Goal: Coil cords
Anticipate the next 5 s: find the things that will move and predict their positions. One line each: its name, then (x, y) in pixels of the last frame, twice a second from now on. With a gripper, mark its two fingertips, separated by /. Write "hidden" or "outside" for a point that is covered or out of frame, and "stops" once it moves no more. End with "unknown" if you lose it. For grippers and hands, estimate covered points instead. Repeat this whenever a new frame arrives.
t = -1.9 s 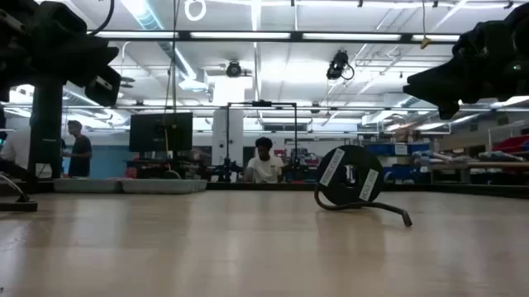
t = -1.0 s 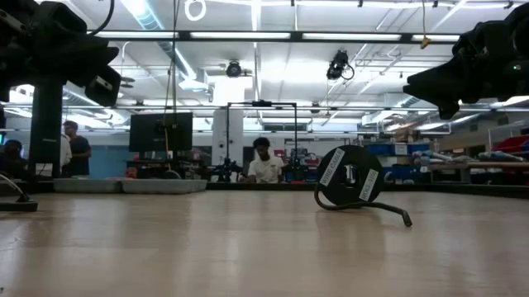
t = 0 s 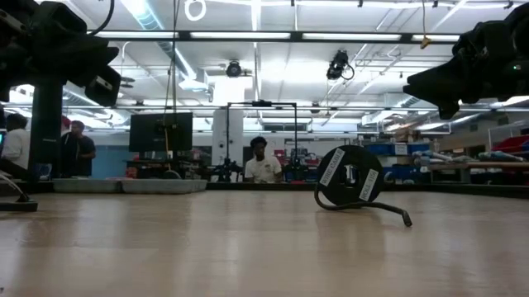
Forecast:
robot's left gripper: (117, 54)/(108, 46) (117, 54)/(108, 46) (117, 54)/(108, 46) (117, 54)/(108, 46) (117, 54)/(108, 46) (117, 54)/(108, 46) (117, 54)/(108, 46) (117, 54)/(108, 46) (121, 30)/(113, 22) (139, 28)/(133, 19) (197, 39)/(195, 31)
robot's right gripper: (408, 83)/(404, 91) (408, 83)/(404, 91) (408, 83)/(404, 91) (408, 83)/(404, 91) (408, 83)/(404, 91) (408, 83)/(404, 91) (408, 83)/(404, 91) (407, 79)/(404, 88) (407, 74)/(403, 82) (409, 70)/(405, 81) (402, 67)/(397, 79)

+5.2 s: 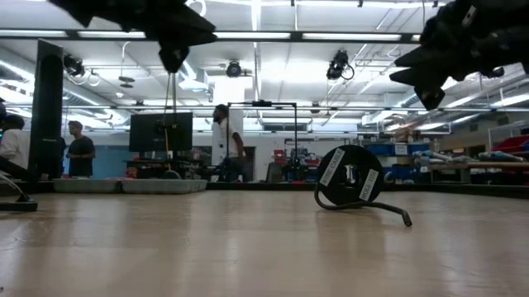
robot's left gripper: (220, 41)/(218, 33) (246, 57)/(244, 49) (285, 79)/(284, 72) (317, 116)/(319, 112) (322, 140)/(324, 137) (324, 150)/(329, 148) (323, 154)/(328, 153) (321, 157)/(326, 157) (322, 174)/(328, 176) (333, 163)/(340, 164) (340, 181)/(349, 185)
robot's right gripper: (394, 66)/(389, 79) (387, 82)/(382, 94) (379, 110)/(375, 119) (378, 116)/(375, 124) (376, 116)/(373, 123) (375, 115)/(372, 122) (391, 119)/(385, 129) (380, 149)/(376, 156) (379, 157)/(375, 164) (373, 152)/(370, 160) (375, 154)/(371, 161)

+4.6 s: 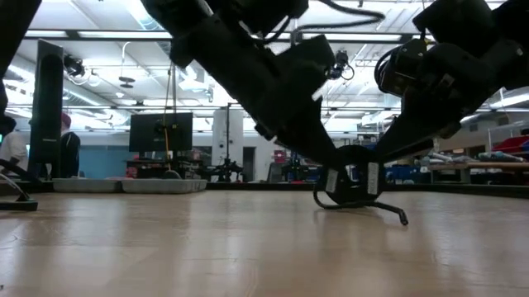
black cable spool with white labels: (353, 176) (362, 176) (367, 176) (363, 169) (346, 146) (322, 112) (320, 87) (327, 79) (331, 74) (331, 82) (331, 91)
black cord: (350, 200) (350, 195) (350, 191) (347, 187) (330, 170) (300, 144) (291, 125) (301, 117) (306, 114) (306, 121) (305, 129)
robot's left gripper: (335, 169)/(342, 172) (341, 178)/(351, 182) (348, 172)/(354, 175) (346, 177)/(346, 177) (324, 146)/(324, 146) (304, 109)/(304, 108) (304, 86)/(304, 86) (310, 80)/(310, 80) (317, 72)/(317, 72) (316, 75)/(316, 75) (308, 76)/(309, 75)
robot's right gripper: (373, 152)/(370, 160) (375, 154)/(372, 162) (376, 155)/(373, 163) (371, 145)/(368, 154) (369, 95)/(364, 108) (372, 101)/(368, 112) (354, 72)/(351, 82) (346, 68)/(343, 78) (342, 65)/(340, 72) (341, 74)/(341, 75) (343, 84)/(343, 84)

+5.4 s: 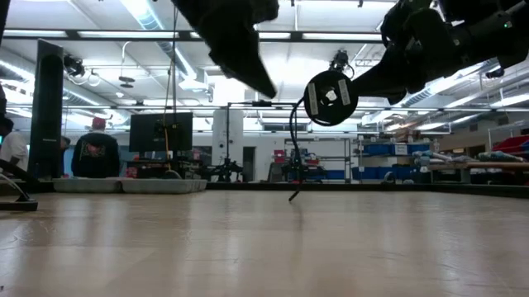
black cable spool with white labels: (331, 97) (330, 81) (329, 75) (328, 75) (329, 82) (328, 86) (326, 87) (326, 87) (324, 58) (330, 62) (335, 51)
black cord: (304, 134) (303, 119) (301, 113) (299, 112) (303, 92) (316, 83) (329, 91) (325, 85) (327, 64) (334, 59) (331, 54)
robot's left gripper: (272, 100)/(272, 99) (280, 99)/(282, 94) (283, 114)/(286, 110) (290, 109)/(291, 108) (286, 91)/(286, 91) (304, 51)/(304, 51) (329, 70)/(329, 69) (335, 77)/(336, 73) (346, 70)/(349, 66) (360, 49)/(363, 43) (369, 72)/(373, 65)
robot's right gripper: (344, 88)/(344, 88) (345, 76)/(345, 76) (343, 69)/(343, 69) (343, 69)/(343, 69) (344, 77)/(344, 77) (341, 81)/(341, 81) (339, 78)/(340, 78) (339, 77)/(339, 77) (339, 54)/(339, 54) (344, 51)/(344, 51) (346, 43)/(346, 43)

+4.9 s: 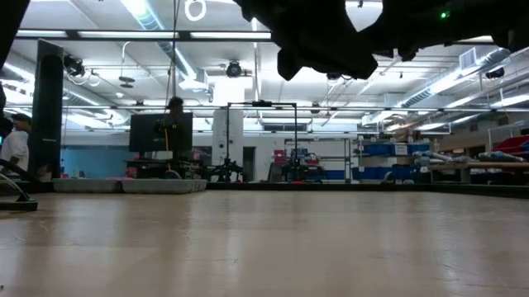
black cable spool with white labels: (334, 51) (338, 51) (341, 64) (338, 55) (336, 53) (330, 48) (328, 50) (325, 53) (324, 44) (323, 35) (327, 24)
black cord: (334, 54) (317, 58) (317, 74) (322, 64) (324, 57) (320, 50) (315, 50) (297, 56) (305, 51) (314, 46) (322, 38)
robot's left gripper: (370, 72)/(374, 66) (338, 97)/(344, 87) (338, 30)/(341, 8) (300, 40)/(301, 36) (300, 51)/(302, 51) (315, 45)/(318, 43) (319, 45)/(319, 45) (307, 60)/(307, 60) (302, 58)/(302, 58) (314, 34)/(315, 34) (322, 20)/(322, 20)
robot's right gripper: (344, 43)/(344, 43) (352, 45)/(352, 45) (355, 57)/(355, 57) (354, 46)/(354, 46) (353, 46)/(353, 46) (346, 42)/(346, 42) (345, 41)/(345, 41) (346, 41)/(344, 47) (346, 27)/(344, 38) (339, 10)/(337, 25) (332, 18)/(330, 34)

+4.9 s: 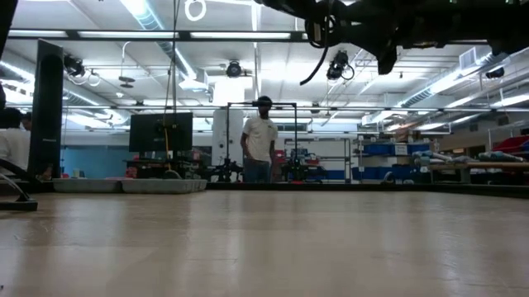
black cable spool with white labels: (326, 24) (328, 23) (329, 21) (326, 25) (324, 5) (321, 4) (320, 19) (319, 37) (318, 55) (321, 66) (324, 76)
black cord: (322, 38) (322, 37) (324, 35) (334, 46) (331, 53) (318, 81) (312, 105) (307, 126) (303, 148) (302, 155) (301, 158)
robot's left gripper: (322, 21)/(322, 21) (321, 22)/(321, 22) (323, 17)/(324, 17) (322, 20)/(322, 20) outside outside (297, 23)/(297, 23) (301, 58)/(301, 58) (307, 55)/(307, 55) (311, 52)/(311, 52) (306, 44)/(307, 45)
robot's right gripper: (336, 16)/(334, 31) (332, 24)/(329, 38) (321, 30)/(319, 40) (332, 59)/(332, 60) (363, 108)/(363, 108) (389, 147)/(388, 149) (349, 45)/(347, 52) (331, 18)/(330, 24) (315, 33)/(316, 38) (314, 49)/(315, 52) (317, 59)/(317, 59)

